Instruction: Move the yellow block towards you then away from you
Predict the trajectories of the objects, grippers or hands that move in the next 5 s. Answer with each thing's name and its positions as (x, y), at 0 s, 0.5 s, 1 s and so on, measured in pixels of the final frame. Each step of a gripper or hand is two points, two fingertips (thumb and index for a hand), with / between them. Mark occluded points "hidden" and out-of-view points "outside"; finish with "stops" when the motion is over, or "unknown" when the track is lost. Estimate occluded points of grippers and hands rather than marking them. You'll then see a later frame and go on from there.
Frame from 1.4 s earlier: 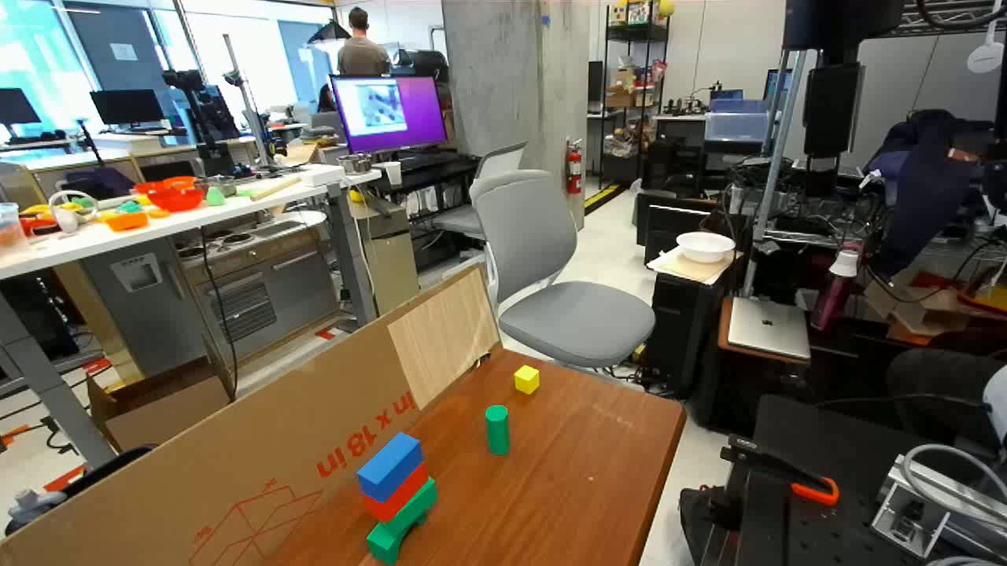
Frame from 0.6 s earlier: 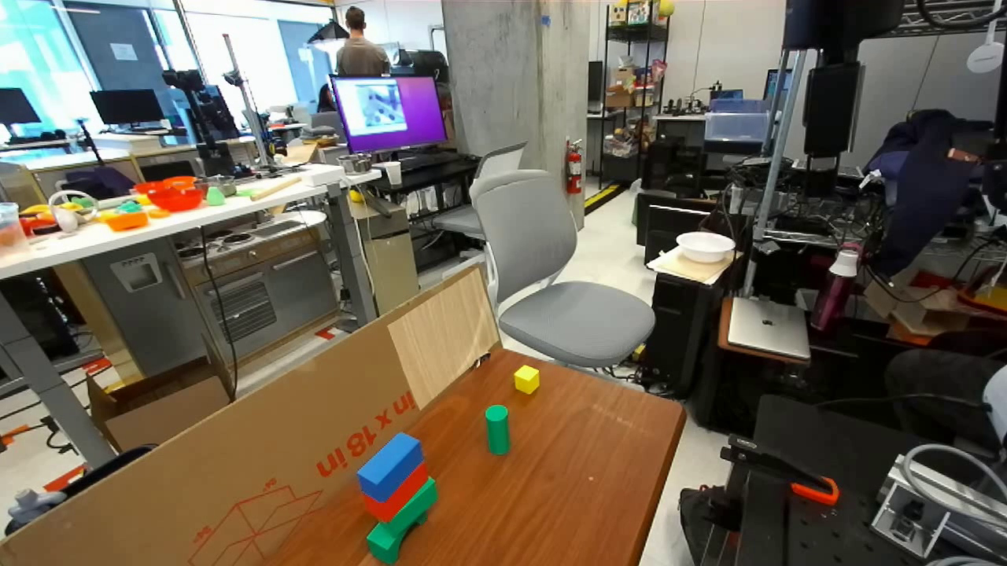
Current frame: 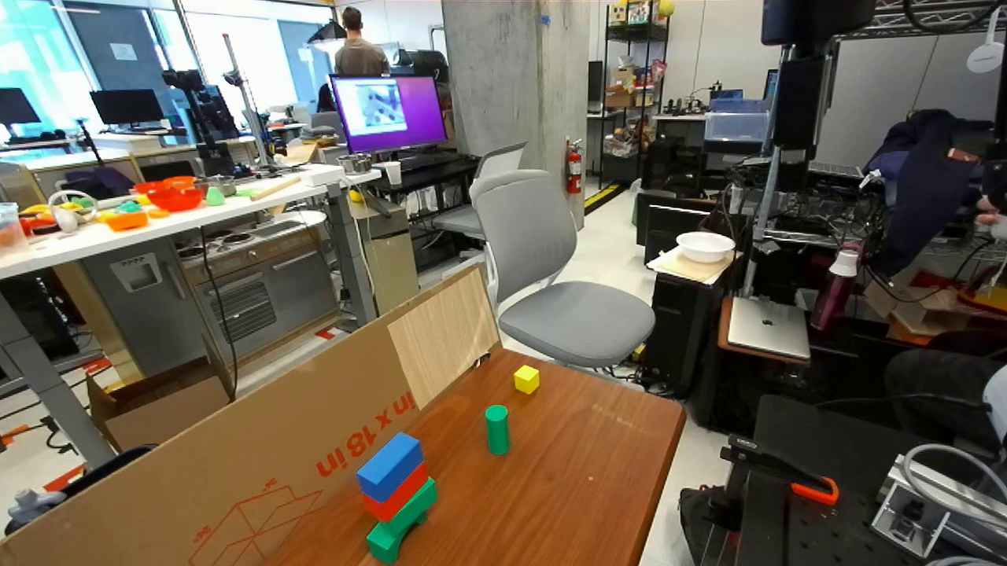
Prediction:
yellow block: (527, 379) (527, 379) (527, 379) (527, 379) (527, 379) (527, 379) (527, 379) (527, 379) (527, 379) (526, 374) (554, 373)
operator's hand: outside outside outside (842, 323)/(829, 321) (839, 349)/(821, 347) (834, 373)/(814, 373) (832, 391)/(811, 391) (826, 397)/(804, 397) (823, 404)/(801, 402) (876, 367)/(851, 366) (939, 382)/(916, 381)
gripper: (802, 160)/(793, 185) (708, 172)/(682, 189) (627, 218)/(592, 235) (587, 274)/(551, 294) (570, 313)/(534, 336) (561, 338)/(525, 363) (564, 356)/(530, 385) (553, 359)/(522, 392) (542, 372)/(520, 398) (537, 377)/(527, 390) (550, 357)/(539, 369)

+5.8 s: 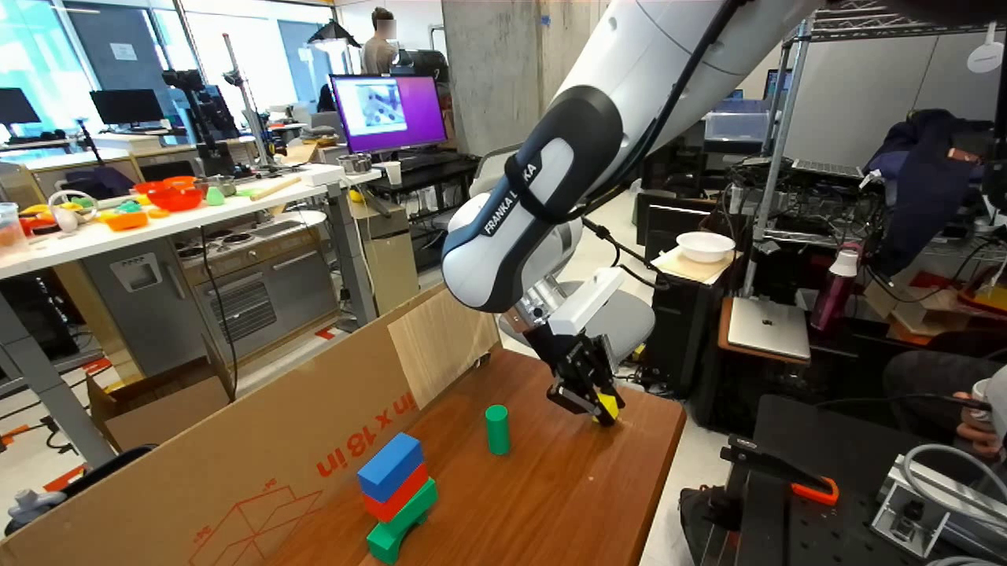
yellow block: (604, 407) (606, 415) (604, 417) (604, 417) (604, 417) (603, 417) (599, 413) (583, 384) (558, 356) (538, 353) (532, 360)
operator's hand: (979, 398)/(957, 396) (978, 385)/(955, 385) (999, 365)/(981, 360) (1001, 373)/(983, 368) outside outside (974, 360)/(954, 355) (913, 343)/(888, 338) (867, 352)/(843, 349) (832, 367)/(808, 363) (814, 383)/(791, 382)
gripper: (619, 408)/(610, 422) (624, 413)/(611, 439) (627, 389)/(607, 430) (623, 383)/(603, 424) (620, 398)/(600, 441) (611, 411)/(598, 441) (596, 414)/(588, 430) (584, 379)/(574, 392) (557, 346)/(544, 357) (541, 348)/(527, 358) (531, 354)/(518, 364)

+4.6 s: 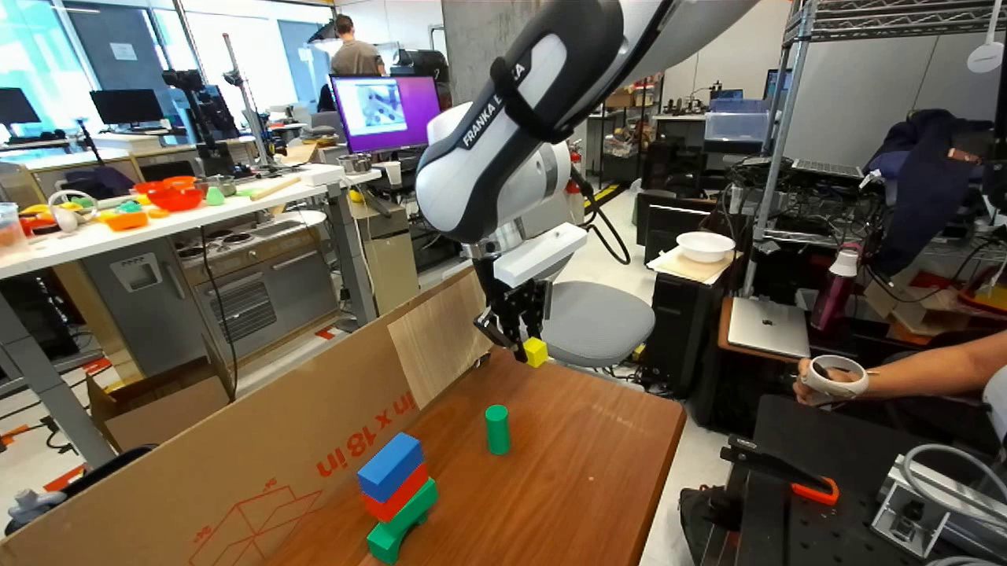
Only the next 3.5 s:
yellow block: (533, 352) (532, 361) (533, 370) stops
operator's hand: (824, 369)/(801, 366) (811, 387)/(789, 386) (806, 394)/(785, 393) (824, 380)/(803, 378) (927, 293)/(903, 288) (999, 234)/(982, 228) outside outside
gripper: (537, 349)/(524, 360) (533, 357)/(520, 367) (539, 373)/(526, 385) (540, 368)/(520, 387) (531, 340)/(499, 373) (508, 268)/(476, 296) (516, 217)/(486, 243) (536, 193)/(510, 218)

